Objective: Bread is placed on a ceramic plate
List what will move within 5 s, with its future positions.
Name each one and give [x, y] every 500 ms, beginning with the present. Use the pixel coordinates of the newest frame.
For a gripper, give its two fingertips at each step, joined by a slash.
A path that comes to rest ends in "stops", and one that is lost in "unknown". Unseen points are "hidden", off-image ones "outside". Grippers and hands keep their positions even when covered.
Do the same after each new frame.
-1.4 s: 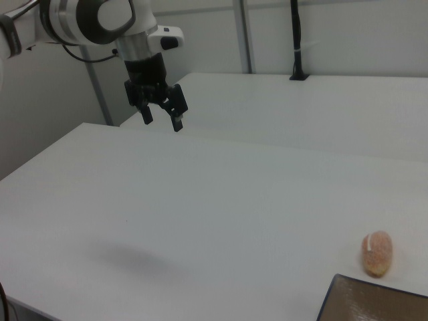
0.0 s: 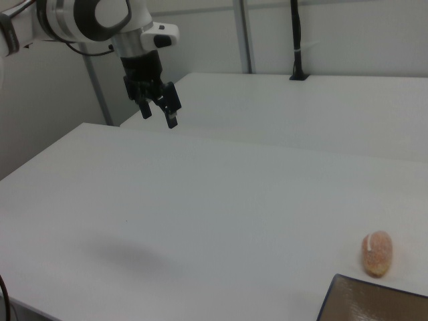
gripper: [173, 126]/[150, 118] [193, 130]/[165, 125] [262, 150]/[232, 146] [327, 199]/[294, 195] [372, 229]/[334, 228] [382, 234]/[345, 235] [387, 242]/[350, 243] [390, 245]/[353, 246] [388, 249]/[363, 250] [384, 249]/[370, 249] [395, 225]/[379, 224]

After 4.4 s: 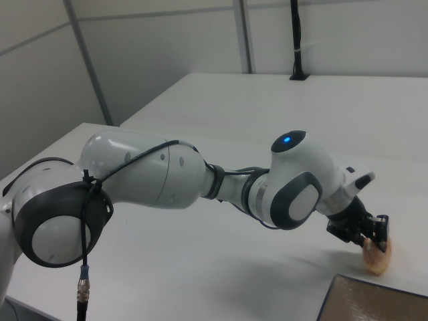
oval bread roll: [377, 252] [379, 256] [380, 259] [377, 284] [372, 312] [369, 320] stops
gripper: [384, 249]/[369, 249] [393, 226]/[377, 225] [392, 246]/[373, 243] [391, 292]/[367, 289] [398, 309]/[351, 301] [397, 302]/[346, 295] [346, 222]/[307, 208] [251, 163]/[223, 149] [191, 141]/[164, 131] [183, 152]/[156, 143] [185, 151]/[158, 144]

